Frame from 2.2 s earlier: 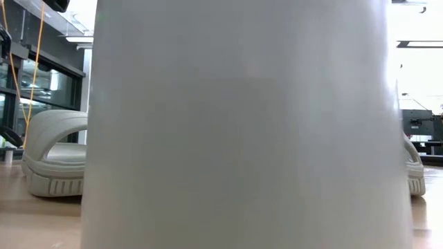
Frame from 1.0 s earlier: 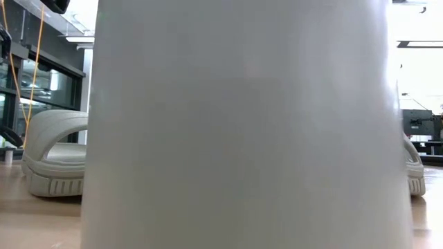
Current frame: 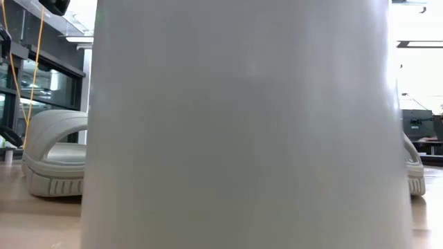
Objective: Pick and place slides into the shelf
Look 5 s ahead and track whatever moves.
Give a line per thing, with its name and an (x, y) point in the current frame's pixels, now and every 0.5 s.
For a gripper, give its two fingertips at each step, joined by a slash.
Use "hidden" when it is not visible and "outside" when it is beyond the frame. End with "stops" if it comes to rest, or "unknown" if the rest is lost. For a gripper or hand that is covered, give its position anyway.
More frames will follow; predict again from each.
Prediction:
right gripper: outside outside outside outside outside (360, 48)/(339, 30) (360, 52)/(338, 35) (360, 52)/(334, 33) (363, 56)/(334, 34) (370, 68)/(338, 44) (374, 76)/(343, 52)

